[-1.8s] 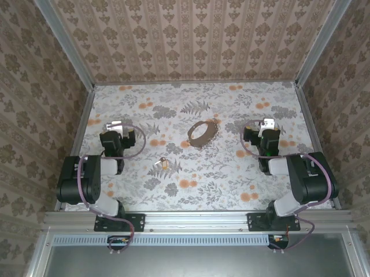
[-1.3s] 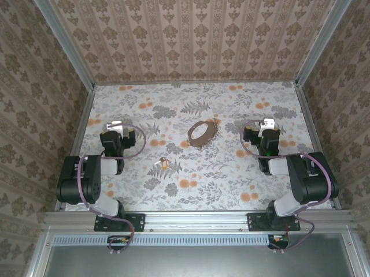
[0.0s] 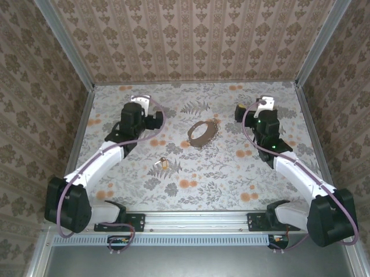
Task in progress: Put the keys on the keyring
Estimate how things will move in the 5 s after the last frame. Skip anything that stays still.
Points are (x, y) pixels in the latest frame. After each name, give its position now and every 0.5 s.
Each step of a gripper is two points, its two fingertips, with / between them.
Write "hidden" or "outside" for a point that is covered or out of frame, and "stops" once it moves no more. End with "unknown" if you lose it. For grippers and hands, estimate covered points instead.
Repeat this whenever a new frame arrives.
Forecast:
metal plate with keyrings: (203, 134) (203, 134) (203, 134) (203, 134) (203, 134) (203, 134) (204, 133) (201, 135) (198, 137) (196, 139) (194, 146)
key with yellow tag: (162, 163) (162, 163) hidden (190, 166) stops
robot's left gripper: (138, 109)/(159, 112) (159, 154)/(171, 155) (169, 162)/(178, 163) (189, 149)/(198, 151) (185, 140)/(190, 143) (188, 140)/(191, 142) (187, 135)/(192, 140) (187, 134)/(192, 138) (189, 137)/(191, 139) (184, 147)/(184, 147) (189, 142)/(190, 142)
robot's right gripper: (241, 106)/(264, 108) (226, 133)/(245, 133) (227, 130)/(247, 129) (230, 129)/(250, 128) (228, 133)/(248, 132) (226, 137)/(245, 135) (226, 136)/(245, 135) (226, 135)/(246, 134) (227, 134)/(247, 133) (228, 133)/(247, 132) (216, 147)/(231, 145)

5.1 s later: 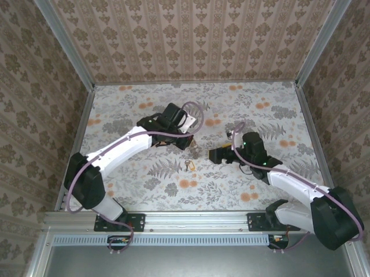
metal plate with keyrings: (193, 148) (190, 151) (190, 149) (188, 150) (189, 152) (191, 153) stops
robot's left gripper: (190, 141)/(190, 142) (191, 138)/(191, 138) (191, 135)/(192, 135) (191, 137)/(191, 138) (186, 136)/(191, 139) (185, 148)/(188, 152) (189, 149)/(193, 153) (193, 149)/(196, 151) (193, 148)/(195, 150) stops
robot's right gripper: (208, 152)/(221, 147) (197, 156)/(209, 146) (190, 154)/(201, 144) (191, 148)/(192, 147) (193, 151)/(194, 151) (196, 153)/(197, 152) stops

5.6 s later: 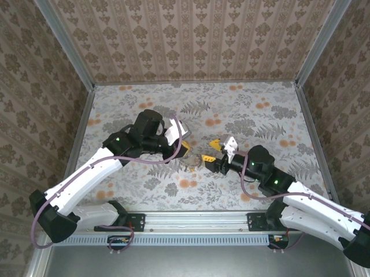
metal plate with keyrings: (191, 158) (194, 172) (191, 172) (188, 173) (193, 174) (194, 168) (193, 163) (191, 170) (188, 176) (187, 184) (186, 186)
robot's left gripper: (189, 149)/(189, 149) (189, 159)/(189, 159) (190, 163)/(190, 163) (189, 165)/(189, 165) (185, 155)/(186, 162) (190, 154)/(191, 158) (193, 156)/(193, 156) (191, 155)/(191, 155) (185, 167)/(185, 168) (185, 173)/(185, 174) (184, 176)/(184, 176)
robot's right gripper: (202, 155)/(210, 144) (196, 163)/(198, 157) (193, 166)/(194, 162) (190, 167)/(190, 167) (191, 162)/(191, 162) (193, 158)/(193, 157) (195, 156)/(195, 155) (201, 159)/(206, 148) (197, 166)/(201, 155) (189, 177)/(190, 166) (188, 177)/(189, 169)

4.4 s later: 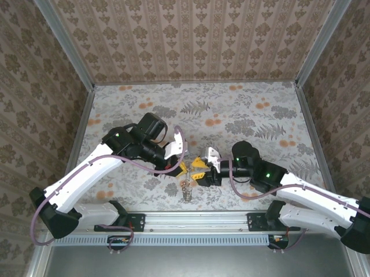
metal plate with keyrings: (187, 184) (187, 185) (186, 186) (187, 181) (194, 166) (194, 169) (193, 168) (193, 168) (193, 168) (193, 169) (193, 172)
robot's left gripper: (185, 172)/(185, 172) (184, 176)/(184, 176) (184, 177)/(184, 177) (184, 171)/(184, 173) (186, 172)/(187, 175) (188, 158)/(189, 162) (190, 154)/(190, 160) (189, 154)/(190, 162) (193, 153)/(193, 160) (194, 156)/(194, 156) (192, 158)/(192, 159)
robot's right gripper: (191, 176)/(192, 166) (188, 177)/(189, 168) (187, 173)/(187, 173) (190, 169)/(190, 169) (195, 158)/(196, 157) (196, 157)/(196, 157) (196, 156)/(197, 155) (196, 155)/(196, 155) (196, 155)/(197, 155) (197, 155)/(197, 154) (204, 165)/(210, 151)

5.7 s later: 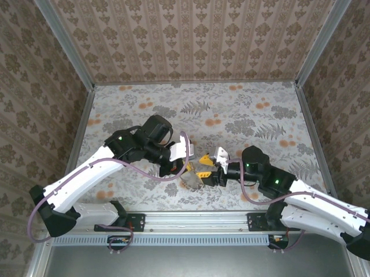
metal plate with keyrings: (193, 177) (193, 179) (193, 181) (194, 177) (194, 177) (191, 179) (192, 178) (193, 177) (187, 171) (179, 162) (160, 149)
robot's left gripper: (189, 170)/(189, 170) (190, 172)/(190, 173) (190, 172)/(190, 173) (191, 169)/(192, 176) (191, 167)/(191, 168) (185, 161)/(185, 171) (189, 163)/(190, 168) (190, 166)/(191, 167) (187, 159)/(187, 159) (175, 153)/(175, 153) (155, 143)/(155, 143)
robot's right gripper: (196, 174)/(199, 162) (192, 175)/(193, 166) (192, 172)/(192, 171) (192, 167)/(192, 166) (192, 166)/(192, 165) (192, 166)/(192, 165) (192, 166)/(192, 165) (192, 166)/(192, 165) (194, 173)/(199, 152) (205, 159)/(218, 148) (205, 168)/(218, 163)

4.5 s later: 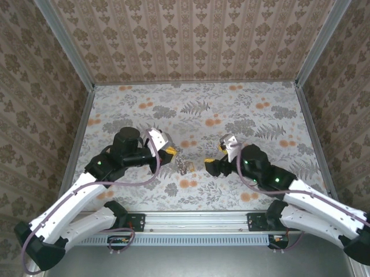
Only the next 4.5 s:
metal plate with keyrings: (179, 162) (160, 149) (164, 158) (157, 152) (159, 151) (162, 155) (157, 150) (161, 153) (160, 152) (157, 149)
robot's left gripper: (175, 152)/(175, 153) (155, 143)/(155, 143) stops
robot's right gripper: (205, 159)/(218, 148) (206, 169)/(218, 163) (189, 163)/(198, 157) (189, 168)/(195, 161) (189, 166)/(194, 160) (191, 167)/(194, 164) (192, 175)/(197, 171) (188, 168)/(194, 162) stops

